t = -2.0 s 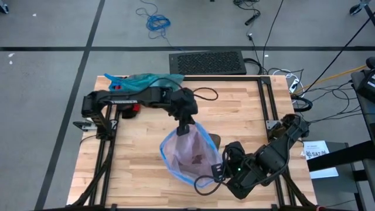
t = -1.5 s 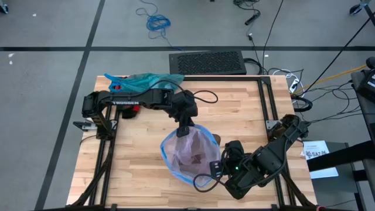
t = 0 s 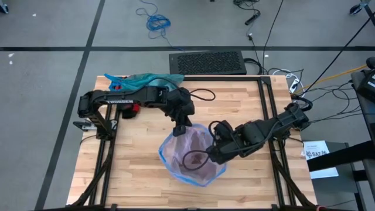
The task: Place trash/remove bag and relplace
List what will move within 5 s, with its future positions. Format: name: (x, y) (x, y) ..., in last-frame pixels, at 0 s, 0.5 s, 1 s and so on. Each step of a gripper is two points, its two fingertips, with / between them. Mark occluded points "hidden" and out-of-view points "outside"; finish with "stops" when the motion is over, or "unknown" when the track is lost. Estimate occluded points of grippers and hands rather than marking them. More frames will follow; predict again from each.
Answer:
pink trash bag with blue rim: (193, 155) (195, 155) (197, 156) (196, 158) (196, 160) (196, 161) (196, 162) (196, 162) (197, 162) (196, 164) (195, 166)
brown trash bin: (195, 156) (196, 158) (197, 159) (197, 160) (197, 161) (197, 162) stops
robot's left gripper: (190, 126)/(190, 126) (190, 130)/(190, 130) (187, 132)/(187, 132) (187, 133)/(187, 133) (187, 130)/(187, 130) (185, 129)/(185, 129) (175, 141)/(175, 141) (163, 164)/(163, 164) (168, 163)/(168, 163) (166, 173)/(166, 173) (159, 176)/(159, 176)
robot's right gripper: (218, 143)/(219, 143) (220, 142)/(220, 142) (222, 135)/(222, 135) (235, 140)/(235, 140) (230, 151)/(230, 151) (229, 160)/(229, 160) (228, 162)/(228, 162) (228, 162)/(228, 162) (227, 161)/(227, 161) (227, 160)/(227, 160) (228, 166)/(228, 166)

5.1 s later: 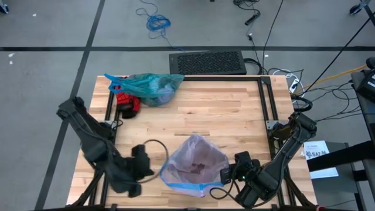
robot's left gripper: (156, 175)/(156, 175) (177, 170)/(177, 170) (192, 188)/(192, 188) (197, 177)/(197, 177) (189, 197)/(189, 197) (195, 174)/(195, 174) (192, 195)/(192, 195) (191, 200)/(191, 200) (190, 200)/(190, 200) (189, 193)/(189, 193) (190, 192)/(190, 192)
robot's right gripper: (228, 166)/(228, 166) (227, 165)/(227, 165) (228, 164)/(228, 164) (228, 163)/(228, 163) (228, 163)/(228, 163) (228, 163)/(228, 163) (228, 163)/(228, 163) (226, 166)/(226, 166) (226, 166)/(226, 166) (215, 176)/(215, 176) (215, 179)/(219, 171)

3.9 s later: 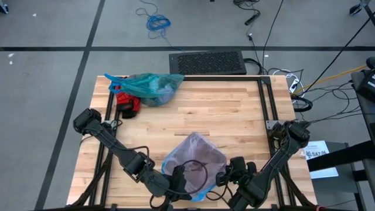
pink trash bag with blue rim: (195, 166) (198, 167) (201, 167) (204, 168) (202, 165) (200, 162) stops
robot's left gripper: (190, 201)/(190, 201) (189, 194)/(189, 194) (190, 192)/(190, 192) (190, 193)/(190, 193) (188, 192)/(188, 192) (184, 187)/(184, 187) (184, 185)/(184, 185) (183, 186)/(183, 186) (182, 184)/(182, 184) stops
robot's right gripper: (226, 166)/(226, 166) (220, 169)/(220, 169) (212, 180)/(215, 175) (221, 183)/(227, 173) (226, 183)/(231, 175) (233, 173)/(233, 173) (222, 185)/(223, 182) (200, 186)/(203, 176) (196, 194)/(197, 185) (197, 197)/(197, 197) (201, 193)/(201, 193)

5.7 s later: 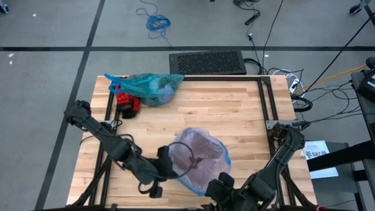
robot's left gripper: (178, 178)/(178, 178) (165, 131)/(165, 131) (173, 115)/(173, 115) (187, 126)/(187, 126) (195, 128)/(195, 128) (186, 121)/(186, 121) (174, 117)/(174, 117) (174, 120)/(174, 120) (178, 124)/(178, 124) (184, 136)/(184, 136) (183, 137)/(183, 137)
robot's right gripper: (202, 206)/(205, 196) (190, 178)/(193, 172) (186, 174)/(186, 174) (195, 175)/(195, 175) (208, 148)/(208, 148) (208, 120)/(208, 120) (194, 128)/(194, 128) (194, 132)/(194, 132) (195, 127)/(195, 127) (195, 126)/(195, 126) (196, 124)/(196, 124)

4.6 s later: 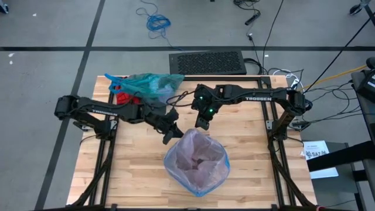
pink trash bag with blue rim: (196, 162) (197, 162) (197, 162) (197, 162) (197, 162) (197, 162) (197, 162) (196, 161) (195, 161) (190, 160) (189, 158)
brown trash bin: (196, 162) (197, 162) (197, 162) (197, 162) (197, 162) (197, 162) (197, 162) (196, 162) (195, 162) (190, 161) (189, 159)
robot's left gripper: (185, 138)/(185, 138) (177, 135)/(177, 135) (171, 149)/(171, 149) (168, 153)/(168, 153) (163, 154)/(163, 154) (164, 157)/(164, 157) (165, 154)/(165, 154) (167, 152)/(167, 152) (167, 152)/(167, 152) (167, 151)/(167, 151) (169, 147)/(169, 147)
robot's right gripper: (195, 126)/(195, 126) (196, 123)/(196, 123) (197, 123)/(197, 123) (197, 122)/(197, 122) (203, 114)/(203, 114) (221, 139)/(221, 139) (227, 161)/(227, 161) (227, 158)/(227, 158) (227, 155)/(227, 155) (224, 153)/(224, 153) (218, 147)/(218, 147)

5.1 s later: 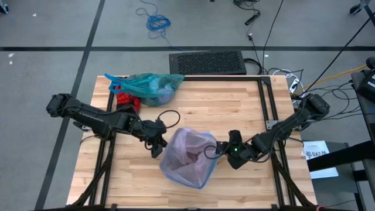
robot's left gripper: (169, 146)/(169, 146) (167, 148)/(167, 148) (172, 122)/(172, 122) (178, 130)/(178, 130) (180, 132)/(180, 132) (179, 132)/(179, 132) (168, 140)/(168, 140) (172, 144)/(172, 144) (173, 145)/(173, 145) (174, 142)/(174, 142) (170, 128)/(170, 128)
robot's right gripper: (217, 147)/(217, 147) (218, 144)/(218, 144) (216, 138)/(216, 138) (217, 144)/(217, 144) (211, 150)/(211, 150) (211, 151)/(211, 151) (210, 149)/(210, 149) (211, 146)/(211, 146) (212, 145)/(212, 145) (220, 137)/(220, 137) (199, 134)/(199, 134)

